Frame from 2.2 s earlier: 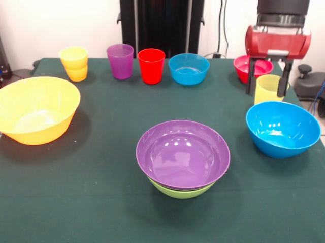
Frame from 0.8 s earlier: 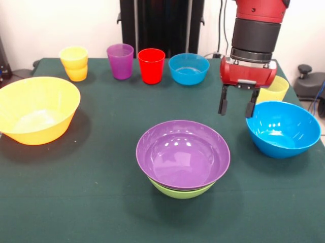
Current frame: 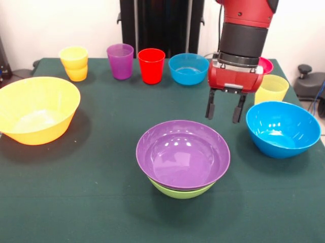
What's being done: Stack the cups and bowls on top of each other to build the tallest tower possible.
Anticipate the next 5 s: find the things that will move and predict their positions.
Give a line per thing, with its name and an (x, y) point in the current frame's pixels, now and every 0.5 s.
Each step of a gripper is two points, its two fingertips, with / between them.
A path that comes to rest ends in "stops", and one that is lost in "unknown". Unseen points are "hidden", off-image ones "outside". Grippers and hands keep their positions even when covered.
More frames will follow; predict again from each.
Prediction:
large blue bowl: (283, 129) (283, 129) (283, 129) (283, 129) (283, 129) (283, 129) (283, 129) (283, 129) (285, 127) (289, 123) (290, 123)
gripper: (234, 122)/(214, 119) (228, 127)/(209, 124) (225, 129)/(206, 126) (216, 134)/(197, 130) (213, 138)/(195, 134) (235, 129)/(215, 126) (264, 105)/(243, 103) (274, 104)/(252, 103) (271, 123)/(252, 122) (274, 139)/(256, 138) (275, 141)/(257, 141)

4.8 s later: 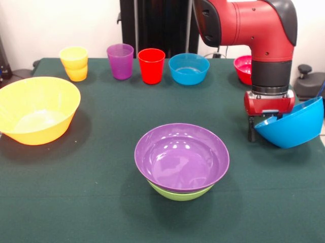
large blue bowl: (290, 123) (290, 123) (290, 123) (287, 127) (285, 130) (287, 132) (286, 134) (281, 134) stops
gripper: (275, 140)/(257, 141) (275, 141)/(257, 141) (275, 141)/(257, 141) (271, 140)/(253, 141) (263, 137)/(245, 137) (260, 132)/(242, 131) (254, 125)/(236, 125) (246, 126)/(246, 126) (254, 127)/(239, 126) (258, 125)/(239, 125) (267, 103)/(246, 102)

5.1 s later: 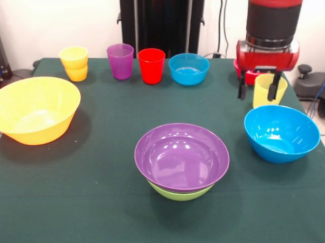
large blue bowl: (282, 134) (282, 134) (282, 134) (282, 134) (282, 134) (282, 134) (282, 134) (280, 134) (277, 132) (276, 120) (287, 126)
gripper: (269, 100)/(247, 99) (266, 98)/(266, 98) (265, 107)/(265, 107) (264, 121)/(247, 120) (257, 127)/(234, 126) (252, 135)/(230, 134) (251, 127)/(232, 127) (250, 124)/(232, 124) (252, 129)/(234, 129) (258, 135)/(242, 136) (263, 139)/(252, 140)

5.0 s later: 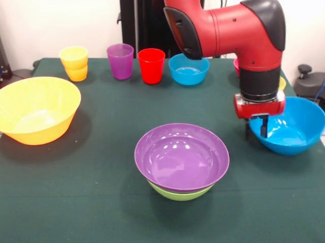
large blue bowl: (287, 126) (301, 132) (298, 134) (287, 115) (276, 105) (267, 98) (243, 84) (219, 77) (209, 90) (207, 105) (207, 114)
gripper: (263, 139)/(252, 140) (269, 141)/(269, 141) (264, 139)/(264, 139) (252, 117)/(252, 117) (236, 109)/(236, 109) (226, 103)/(226, 103) (201, 88)/(201, 88) (176, 78)/(176, 78) (166, 95)/(166, 95) (167, 109)/(167, 109) (170, 117)/(170, 117)

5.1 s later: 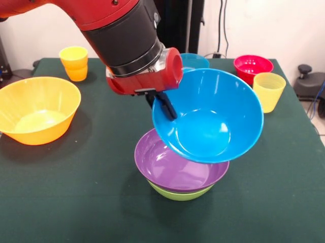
large blue bowl: (208, 116) (191, 116) (173, 117) (174, 149) (178, 151) stops
gripper: (170, 119)/(170, 119) (157, 121)/(157, 121) (137, 116)/(137, 116) (145, 114)/(125, 115) (145, 112)/(124, 114) (147, 106)/(126, 108) (131, 113)/(111, 114) (108, 135)/(89, 135) (105, 113)/(85, 112) (107, 74)/(87, 71) (100, 77)/(81, 72)

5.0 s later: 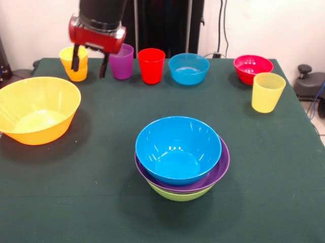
gripper: (100, 77)/(81, 72) (67, 107)/(49, 102) (53, 117)/(37, 112) (54, 115)/(38, 110) (38, 98)/(21, 92) (26, 80)/(9, 72) (44, 90)/(27, 83) (63, 105)/(46, 100) (71, 112)/(55, 107) (69, 100)/(52, 95) (67, 87)/(50, 80)

